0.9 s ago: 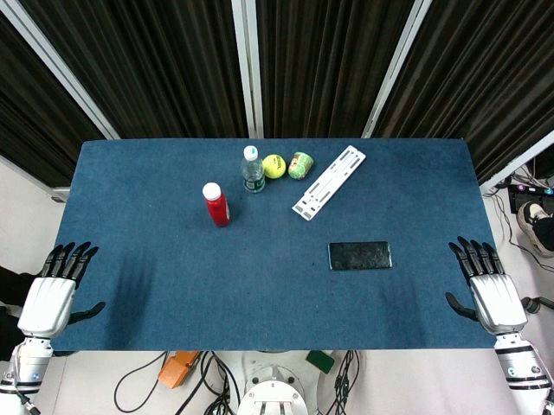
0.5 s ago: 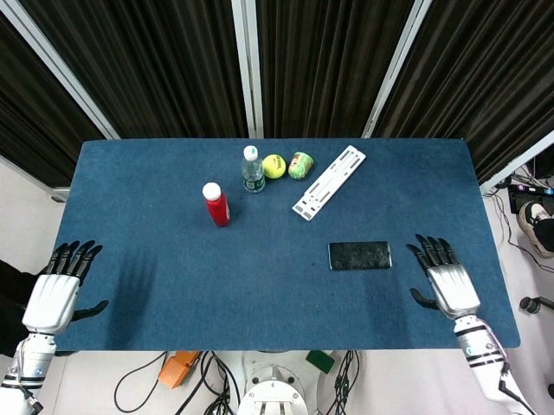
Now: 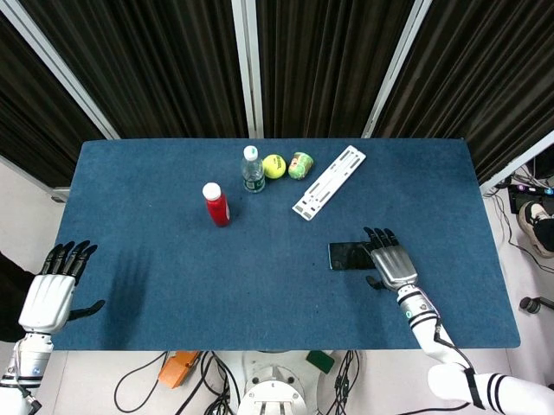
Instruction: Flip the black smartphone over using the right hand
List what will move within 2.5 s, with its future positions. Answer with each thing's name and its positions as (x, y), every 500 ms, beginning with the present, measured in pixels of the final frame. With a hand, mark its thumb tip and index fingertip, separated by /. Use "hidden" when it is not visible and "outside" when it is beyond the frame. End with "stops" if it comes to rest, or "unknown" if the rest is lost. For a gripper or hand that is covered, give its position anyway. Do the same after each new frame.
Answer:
right robot hand: (367, 277)/(361, 245) (363, 271)/(357, 239) (365, 269)/(356, 242) (373, 270)/(363, 250) (368, 264)/(353, 234) (379, 254)/(365, 220)

